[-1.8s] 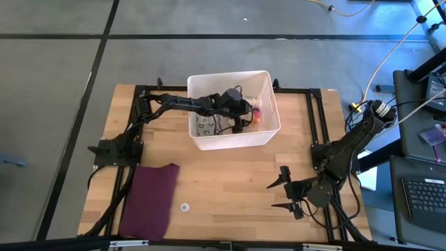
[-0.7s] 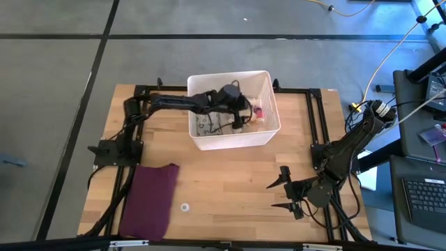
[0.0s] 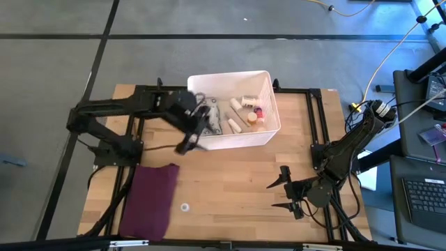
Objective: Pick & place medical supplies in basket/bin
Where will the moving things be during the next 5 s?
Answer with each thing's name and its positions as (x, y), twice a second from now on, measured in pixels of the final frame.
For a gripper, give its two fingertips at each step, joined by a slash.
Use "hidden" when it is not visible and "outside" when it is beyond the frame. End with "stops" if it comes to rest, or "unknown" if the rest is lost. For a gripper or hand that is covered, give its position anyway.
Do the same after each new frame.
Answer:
robot's left gripper: (217, 132)/(209, 148) (194, 176)/(183, 188) (186, 191)/(175, 201) (193, 193)/(183, 204) (193, 199)/(182, 210) (191, 204)/(180, 214) (191, 204)/(182, 212) (190, 203)/(185, 208) (217, 169)/(212, 175) (245, 113)/(243, 121) (250, 103)/(249, 109)

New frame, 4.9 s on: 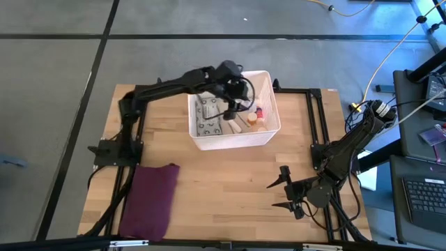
robot's left gripper: (249, 102)/(247, 109) (252, 114)/(251, 119) (252, 119)/(251, 124) (252, 119)/(251, 124) (253, 116)/(252, 123) (238, 99)/(234, 109) (208, 107)/(208, 118) (183, 109)/(186, 117) (176, 110)/(180, 117) (171, 114)/(174, 121) (173, 117)/(176, 124)
robot's right gripper: (272, 205)/(267, 189) (272, 205)/(267, 188) (272, 205)/(267, 188) (272, 204)/(268, 188) (272, 204)/(268, 188) (269, 202)/(266, 186) (283, 186)/(276, 171) (286, 175)/(280, 160) (292, 172)/(285, 158) (296, 179)/(287, 164) (293, 179)/(286, 164)

